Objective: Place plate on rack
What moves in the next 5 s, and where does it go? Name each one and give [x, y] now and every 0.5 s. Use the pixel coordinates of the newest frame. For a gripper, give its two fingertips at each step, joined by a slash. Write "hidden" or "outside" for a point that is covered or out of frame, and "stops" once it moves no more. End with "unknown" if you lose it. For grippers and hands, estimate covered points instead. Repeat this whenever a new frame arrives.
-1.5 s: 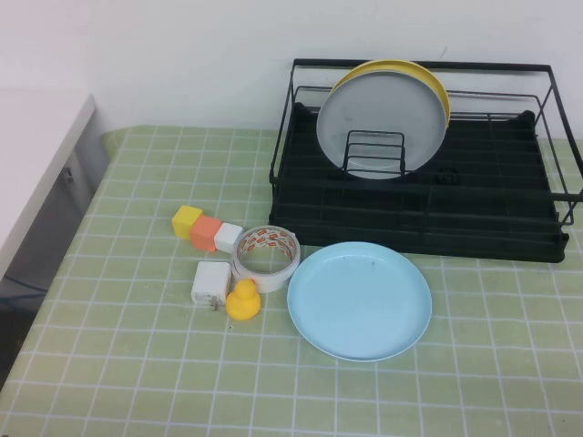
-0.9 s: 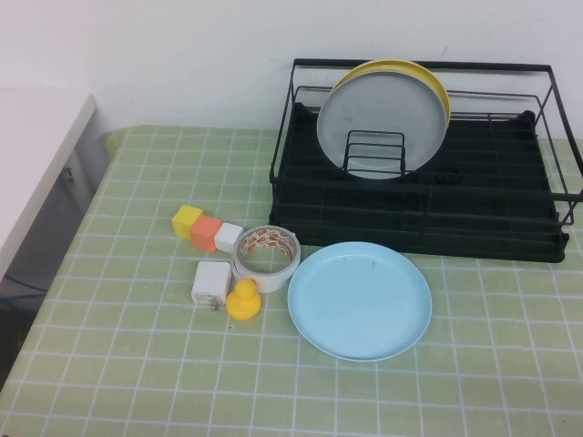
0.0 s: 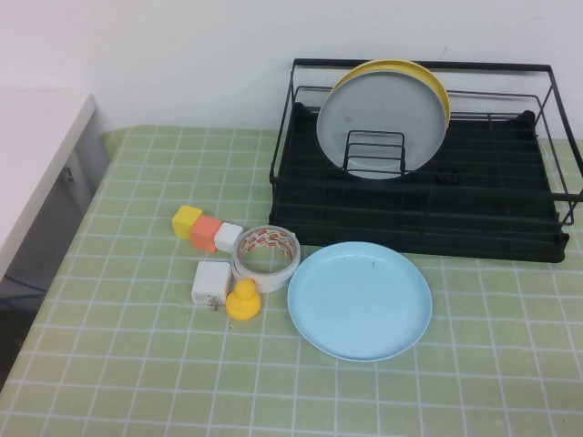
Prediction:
light blue plate: [360, 301] [360, 301] [360, 301] [360, 301] [360, 301] [360, 301] [360, 301] [387, 290] [391, 276] [380, 303] [387, 317]
robot's left gripper: outside outside [96, 326]/[96, 326] [197, 279]/[197, 279] [244, 286]/[269, 289] [289, 301]/[323, 298] [298, 309]/[329, 307] [315, 320]/[316, 320] [320, 264]/[321, 264] [288, 297]/[289, 297] [302, 300]/[302, 300]
robot's right gripper: outside outside outside outside outside outside outside outside outside [570, 285]/outside [464, 234]/[474, 227]

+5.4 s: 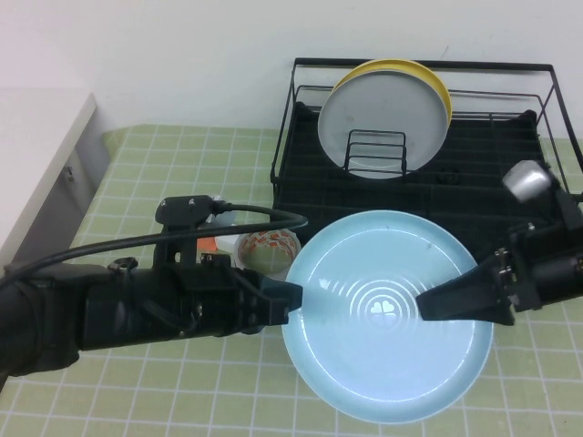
light blue plate: [387, 317] [385, 275] [390, 161] [391, 69] [388, 63] [387, 80] [385, 99] [386, 137] stops
robot's left gripper: [300, 299]/[301, 299] [277, 280]/[308, 281] [132, 258]/[136, 256] [31, 259]/[31, 259] [50, 352]/[50, 352] [51, 355]/[52, 355] [61, 364]/[61, 364] [75, 391]/[75, 391] [81, 413]/[81, 413] [57, 414]/[58, 415] [71, 434]/[71, 434]
robot's right gripper: [419, 305]/[424, 294] [409, 300]/[411, 293] [414, 132]/[417, 121] [414, 60]/[415, 48] [408, 68]/[412, 58] [411, 78]/[415, 69] [408, 88]/[412, 80] [404, 96]/[418, 72] [408, 43]/[421, 29] outside outside

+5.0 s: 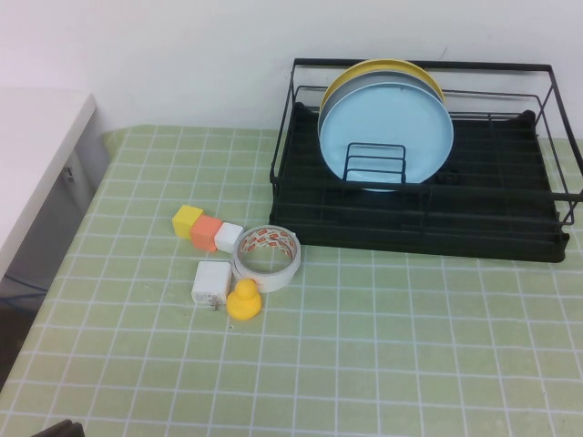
robot's left gripper: [71, 434]/[71, 434] outside outside [20, 377]/[21, 377] [28, 383]/[28, 383] [29, 384]/[29, 384] [30, 385]/[30, 385] [23, 389]/[23, 389] outside outside outside

